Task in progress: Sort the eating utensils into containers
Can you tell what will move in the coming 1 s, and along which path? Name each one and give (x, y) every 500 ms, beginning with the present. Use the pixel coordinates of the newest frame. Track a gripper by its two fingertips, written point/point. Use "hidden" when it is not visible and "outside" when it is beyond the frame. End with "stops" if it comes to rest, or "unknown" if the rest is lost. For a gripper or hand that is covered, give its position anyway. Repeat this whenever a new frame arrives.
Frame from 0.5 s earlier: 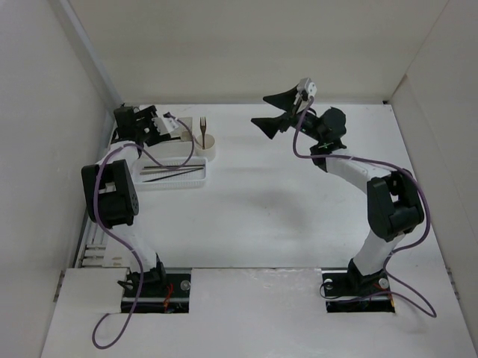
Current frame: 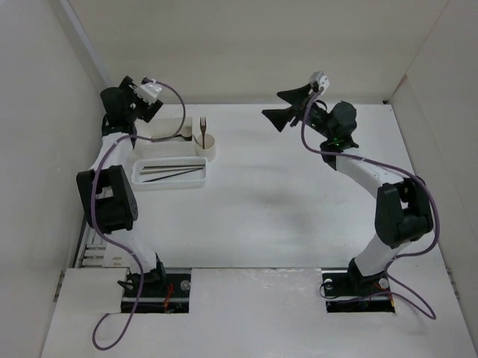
robot's left gripper: (132, 88)/(152, 103) (50, 106)/(82, 97) (59, 148)/(91, 135)
robot's right gripper: (264, 109)/(277, 93) (367, 91)/(394, 103) (384, 118)/(414, 130)

